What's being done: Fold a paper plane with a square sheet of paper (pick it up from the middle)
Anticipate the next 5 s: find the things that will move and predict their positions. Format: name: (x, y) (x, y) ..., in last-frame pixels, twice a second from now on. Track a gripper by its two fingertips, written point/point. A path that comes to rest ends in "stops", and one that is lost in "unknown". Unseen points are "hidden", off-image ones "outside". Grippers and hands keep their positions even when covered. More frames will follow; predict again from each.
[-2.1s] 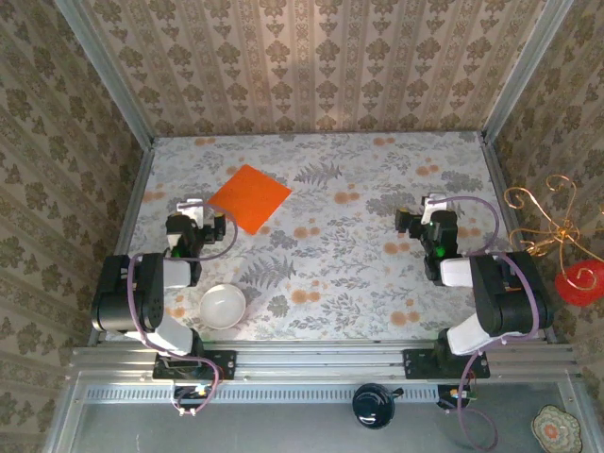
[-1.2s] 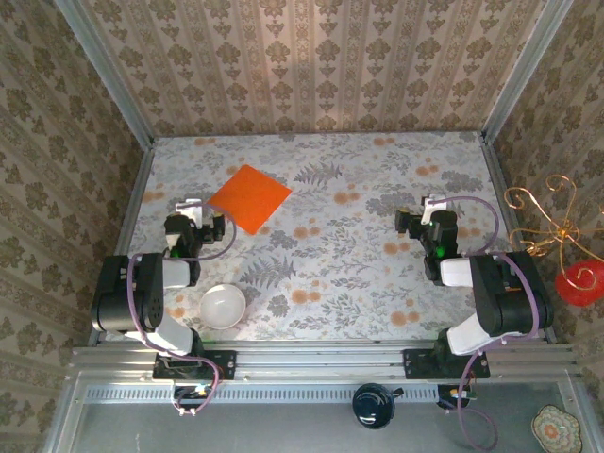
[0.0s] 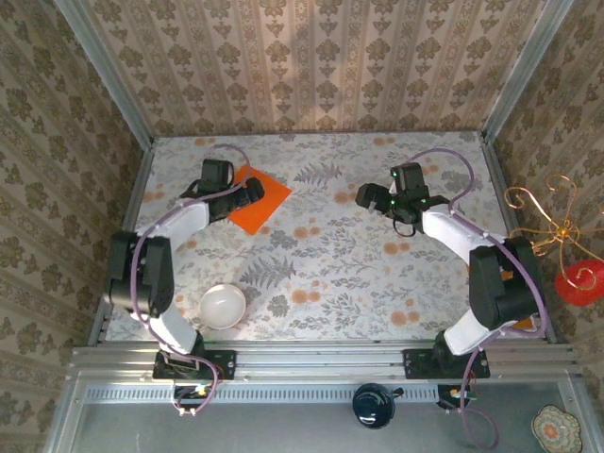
orange square paper sheet: (248, 199) (248, 199) (289, 216) (307, 235) (317, 251) (318, 251) (322, 253) (327, 255) (327, 255) (325, 254) (322, 252)
robot's left gripper: (232, 202)/(258, 190) (244, 203)/(267, 194) (278, 216)/(300, 214) (305, 254)/(325, 256) (283, 249)/(305, 243) (285, 248)/(307, 240) (289, 250)/(311, 242) (300, 254)/(322, 246) stops
robot's right gripper: (363, 196)/(391, 206) (351, 198)/(378, 208) (352, 198)/(380, 209) (357, 205)/(381, 215) (322, 221)/(340, 225) (320, 230)/(337, 234) (335, 235)/(351, 243) (343, 229)/(358, 237) (344, 244)/(358, 249) (344, 248)/(358, 253) (341, 248)/(352, 252)

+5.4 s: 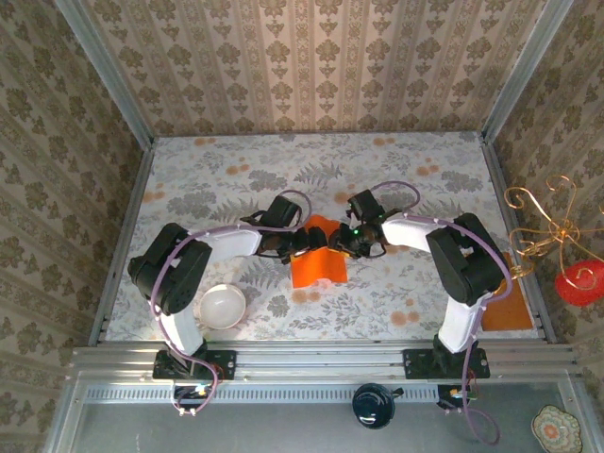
orange square paper sheet: (319, 251) (315, 251) (317, 226) (318, 216) (319, 210) (318, 210) (345, 207) (331, 239) (333, 257) (334, 259) (309, 256)
robot's left gripper: (302, 255)/(324, 245) (302, 254)/(314, 249) (307, 230)/(314, 227) (313, 208)/(317, 205) (306, 212)/(311, 209) (303, 214)/(309, 209) (262, 220)/(282, 205) (264, 231)/(285, 217) (283, 252)/(303, 242) (290, 258)/(309, 249) (281, 253)/(301, 242)
robot's right gripper: (331, 248)/(340, 252) (333, 247)/(342, 252) (343, 213)/(357, 223) (327, 201)/(337, 210) (326, 204)/(332, 209) (333, 211)/(333, 211) (355, 201)/(356, 201) (325, 222)/(326, 222) (323, 252)/(323, 252) (322, 251)/(323, 251) (310, 239)/(310, 239)

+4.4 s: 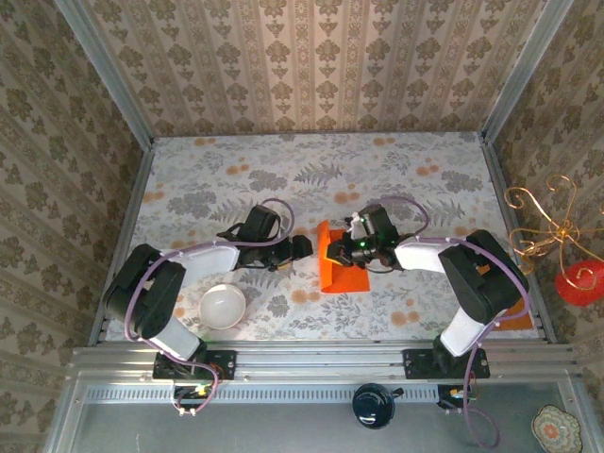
orange square paper sheet: (339, 260) (314, 257) (311, 260) stops
robot's left gripper: (291, 260)/(311, 252) (281, 250)/(300, 240) (285, 261)/(305, 254) (294, 261)/(311, 256) (295, 266)/(305, 264) (295, 267)/(305, 266) stops
robot's right gripper: (325, 255)/(326, 255) (309, 235)/(309, 235) (320, 258)/(321, 258) (321, 259)/(322, 260) (322, 258)/(326, 262) (335, 249)/(341, 252) (336, 251)/(341, 254) (335, 251)/(341, 254) (331, 252)/(335, 254) (327, 251)/(331, 254) (322, 261)/(325, 263)

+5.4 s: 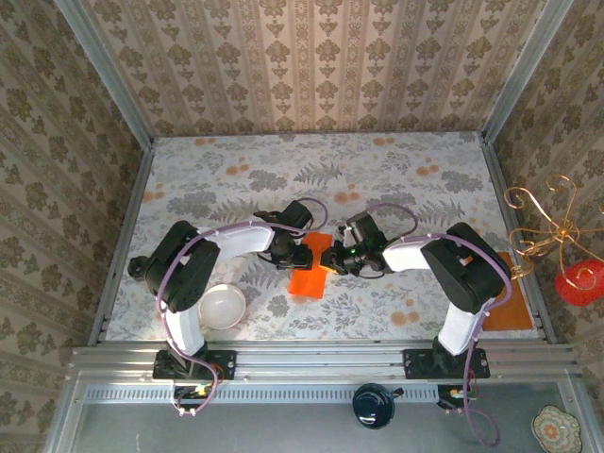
robot's left gripper: (294, 269)/(307, 269) (294, 269)/(307, 269) (295, 266)/(307, 267) (296, 252)/(305, 251) (316, 265)/(318, 264) (313, 271)/(315, 270) (303, 273)/(305, 272) (288, 266)/(289, 266) (306, 262)/(308, 262) (282, 258)/(283, 257) (310, 259)/(312, 258)

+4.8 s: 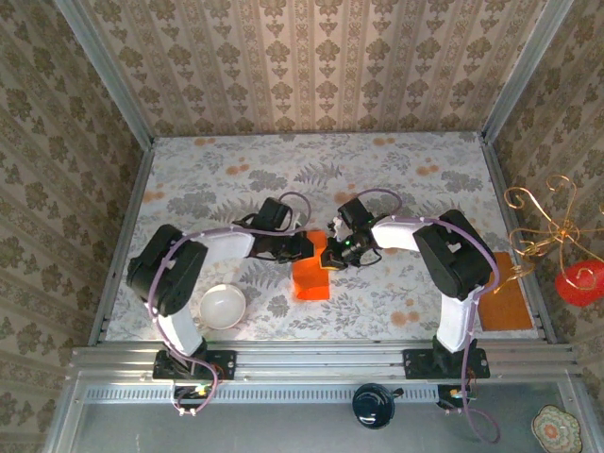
robot's left gripper: (313, 254)/(314, 254) (289, 252)/(290, 252) (302, 249)/(304, 248) (291, 246)/(292, 245) (301, 238)/(302, 238) (300, 241)/(301, 241) (283, 225)/(284, 225) (308, 265)/(309, 265) (299, 283)/(300, 283) (289, 279)/(290, 278) (304, 293)/(304, 293)

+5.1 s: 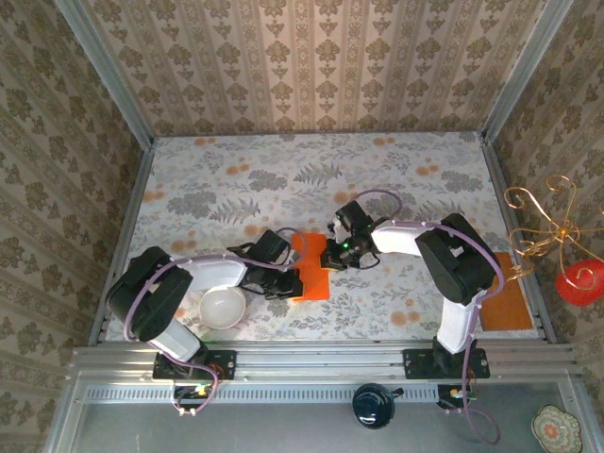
robot's left gripper: (301, 296)/(301, 295) (290, 304)/(290, 304) (297, 264)/(299, 264) (308, 263)/(309, 263) (309, 264)/(309, 264) (307, 268)/(307, 268) (307, 269)/(307, 269) (302, 285)/(302, 285) (299, 291)/(300, 291) (301, 264)/(305, 263) (307, 245)/(311, 243)
robot's right gripper: (327, 269)/(327, 269) (326, 268)/(327, 269) (331, 258)/(334, 259) (317, 248)/(318, 248) (305, 243)/(305, 243) (304, 245)/(304, 245) (304, 245)/(305, 245) (305, 245)/(305, 245) (305, 244)/(305, 244) (316, 223)/(324, 227) (341, 248)/(354, 256)

